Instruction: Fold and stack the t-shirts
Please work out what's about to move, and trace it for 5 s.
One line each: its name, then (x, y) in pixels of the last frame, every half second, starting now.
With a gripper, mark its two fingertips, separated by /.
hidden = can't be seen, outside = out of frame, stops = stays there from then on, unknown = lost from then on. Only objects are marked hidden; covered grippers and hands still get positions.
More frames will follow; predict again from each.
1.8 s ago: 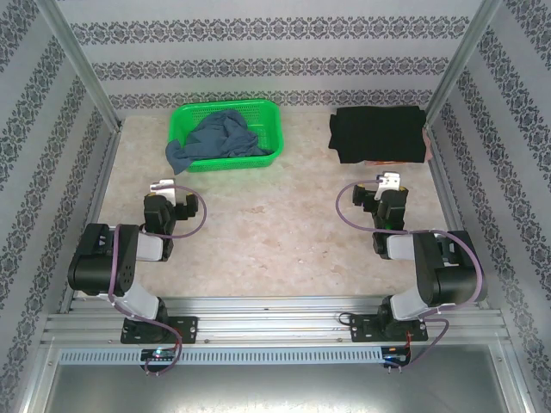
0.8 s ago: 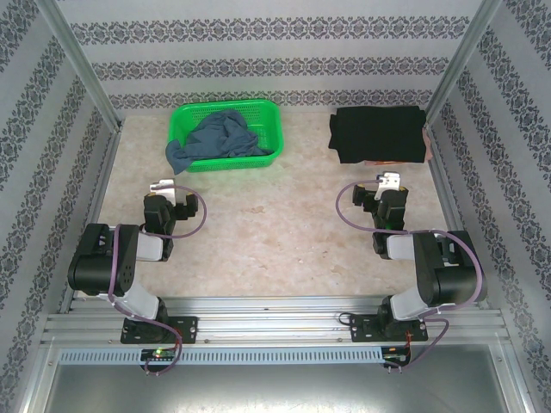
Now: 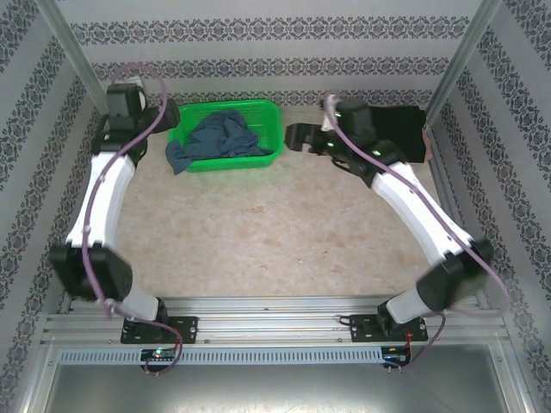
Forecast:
green plastic basket: (226, 135) (226, 135) (226, 142) (227, 148) (230, 152) (231, 153) (213, 150) (177, 150) (136, 151) (131, 147) (131, 147)
blue t-shirt: (216, 140) (216, 140) (218, 148) (219, 155) (221, 160) (265, 116) (303, 158) (319, 180) (300, 184) (282, 200) (268, 206)
robot's left gripper: (140, 115)/(173, 106) (157, 142)/(181, 135) (153, 140)/(175, 130) (176, 147)/(181, 144) (177, 176)/(192, 161) (163, 149)/(178, 132) (186, 163)/(187, 162) (147, 181)/(148, 178) (127, 190)/(127, 187) (130, 185)/(129, 156) (187, 188)/(210, 169)
robot's right gripper: (289, 136)/(318, 138) (245, 141)/(269, 147) (241, 136)/(263, 144) (245, 149)/(262, 154) (259, 156)/(260, 156) (271, 57)/(272, 57) (342, 81)/(343, 82) (320, 111)/(322, 111) (284, 118)/(285, 119) (250, 136)/(273, 140) (324, 196)/(347, 204)

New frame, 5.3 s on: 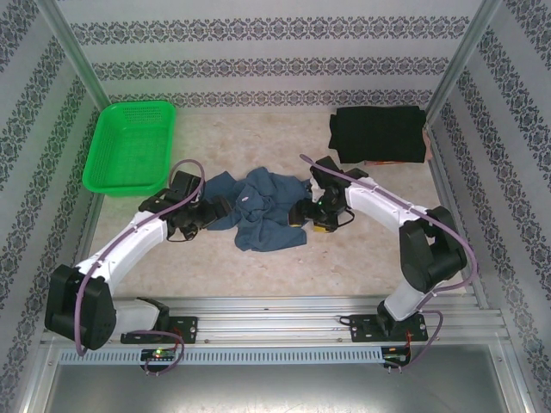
robot's left gripper: (207, 226)/(230, 211) (236, 216)/(254, 208) (230, 186)/(230, 186) (195, 184)/(209, 176) (209, 242)/(223, 234) (223, 247)/(234, 239) (227, 241)/(235, 234) (229, 239)/(229, 238) (233, 210)/(233, 210) (225, 239)/(233, 232) (227, 235)/(234, 229)
robot's right gripper: (295, 226)/(315, 230) (295, 234)/(315, 239) (296, 236)/(315, 240) (302, 221)/(322, 227) (298, 218)/(319, 223) (305, 203)/(330, 207) (313, 205)/(337, 210) (329, 210)/(353, 219) (332, 203)/(354, 213) stops

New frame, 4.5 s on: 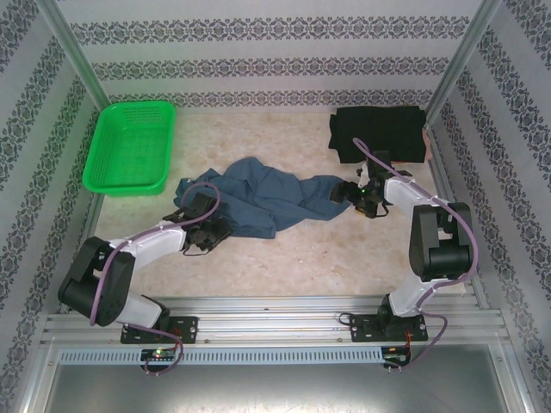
blue t-shirt: (260, 199) (260, 199) (261, 198) (262, 197) (264, 197) (267, 184) (272, 163) (281, 156) (288, 155) (279, 137) (258, 129)
robot's left gripper: (225, 239)/(233, 233) (227, 235)/(235, 229) (231, 230)/(231, 230) (235, 203)/(235, 203) (213, 198)/(214, 197) (185, 163)/(186, 162) (152, 101)/(153, 101) (126, 41)/(126, 41) (137, 22)/(137, 21) (156, 16)/(156, 16) (81, 27)/(81, 27)
robot's right gripper: (335, 202)/(357, 212) (334, 204)/(356, 214) (339, 203)/(361, 213) (349, 189)/(368, 201) (351, 194)/(357, 198) (364, 158)/(364, 158) (420, 95)/(420, 96) (450, 74)/(450, 74) (441, 67)/(441, 68) (432, 59)/(432, 59) (437, 89)/(437, 89)

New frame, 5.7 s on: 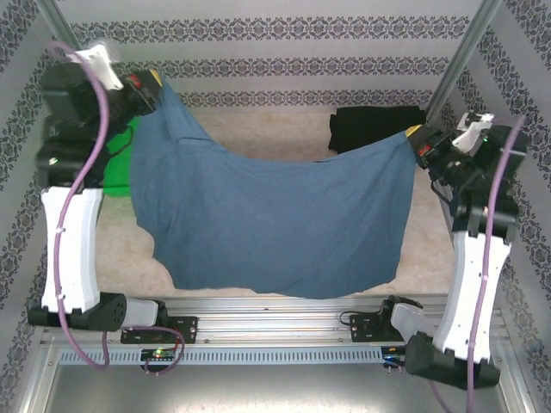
blue t-shirt: (269, 213) (289, 219) (290, 214) (291, 216) (292, 221) (294, 225) stops
robot's left gripper: (158, 74)/(158, 74) (200, 122)/(200, 122) (208, 120)/(208, 120) (208, 141)/(208, 141) (206, 181)/(206, 181) (206, 203)/(206, 203) (203, 217)/(203, 217) (196, 225)/(210, 212) (243, 208)/(261, 209) (244, 220)/(256, 222) (242, 220)/(251, 222)
robot's right gripper: (408, 133)/(408, 133) (387, 158)/(387, 158) (380, 145)/(381, 145) (384, 164)/(384, 165) (385, 183)/(385, 183) (383, 192)/(384, 192) (383, 197)/(383, 197) (376, 191)/(388, 203) (341, 186)/(362, 197) (339, 192)/(360, 203) (338, 194)/(359, 205)

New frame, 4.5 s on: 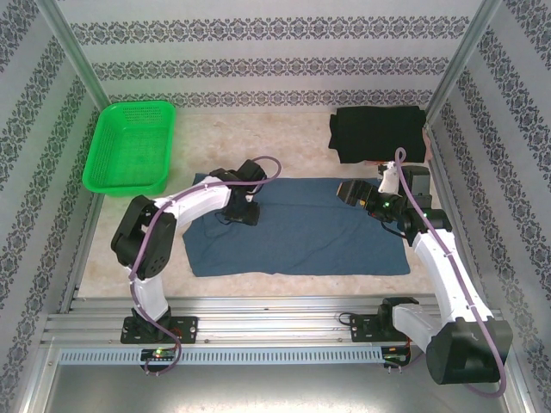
robot's left gripper: (244, 220)/(256, 222) (242, 220)/(251, 222) (246, 220)/(247, 220) (246, 215)/(250, 216) (246, 216)/(250, 217) (249, 217)/(249, 217) (260, 218)/(261, 218) (267, 222)/(268, 222) (268, 221)/(282, 221) (209, 192)/(230, 186) (210, 194)/(220, 190)
robot's right gripper: (339, 192)/(360, 203) (338, 194)/(359, 205) (337, 197)/(358, 208) (337, 199)/(357, 210) (336, 199)/(356, 210) (336, 199)/(356, 210) (336, 199)/(356, 211) (336, 199)/(356, 211) stops

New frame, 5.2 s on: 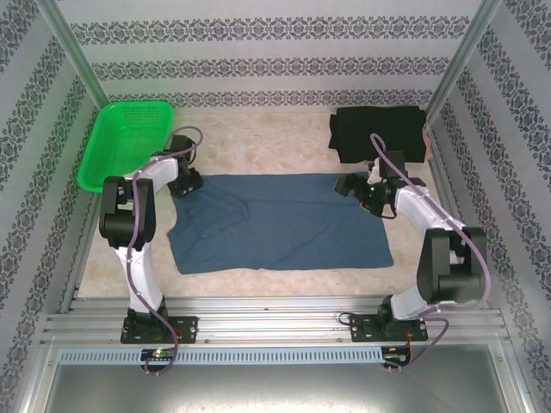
blue t-shirt: (278, 222) (276, 220) (276, 216) (275, 211) (275, 211) (275, 211) (275, 211) (277, 211) (282, 209) (285, 207) (287, 205)
robot's left gripper: (191, 191)/(200, 186) (192, 184)/(203, 178) (197, 178)/(207, 172) (204, 159)/(219, 146) (198, 177)/(215, 163) (189, 256)/(206, 244) (189, 248)/(202, 236) (197, 233)/(199, 231) (205, 211)/(207, 209) (210, 197)/(211, 196) (215, 181)/(216, 180)
robot's right gripper: (339, 192)/(361, 206) (339, 168)/(351, 176) (346, 179)/(351, 183) (342, 154)/(352, 163) (331, 193)/(356, 204) (328, 234)/(354, 247) stops

